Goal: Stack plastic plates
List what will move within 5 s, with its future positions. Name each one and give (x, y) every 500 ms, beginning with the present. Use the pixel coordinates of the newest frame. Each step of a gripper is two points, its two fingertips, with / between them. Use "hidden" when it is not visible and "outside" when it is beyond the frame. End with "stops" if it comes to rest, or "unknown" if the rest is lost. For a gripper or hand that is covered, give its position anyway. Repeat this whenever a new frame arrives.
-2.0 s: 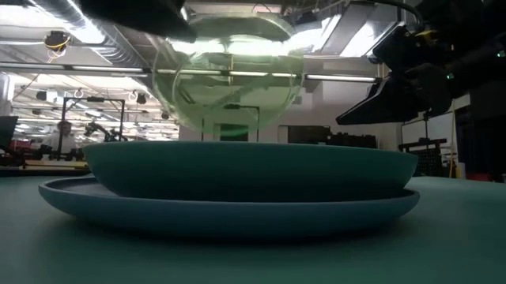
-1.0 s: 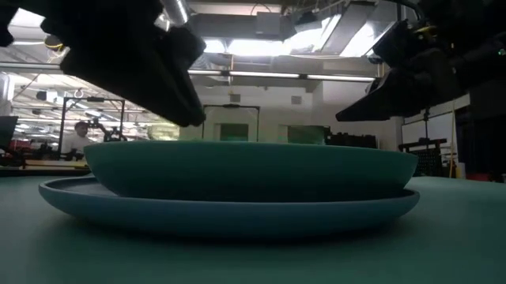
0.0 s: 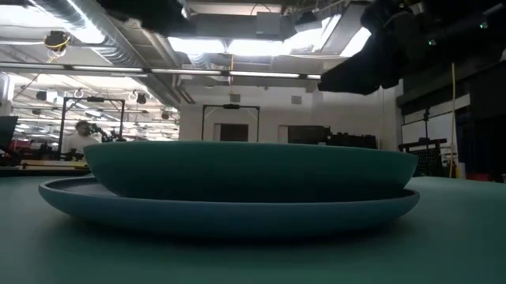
robot's left gripper: (192, 27)/(182, 21) (168, 68)/(164, 65) (144, 81)/(141, 79) (127, 72)/(127, 72) (129, 67)/(129, 67) stops
robot's right gripper: (318, 78)/(316, 86) (306, 92)/(307, 97) (329, 104)/(329, 106) (366, 97)/(366, 97) (378, 82)/(378, 82) (378, 104)/(378, 104) (387, 85)/(387, 85) stops

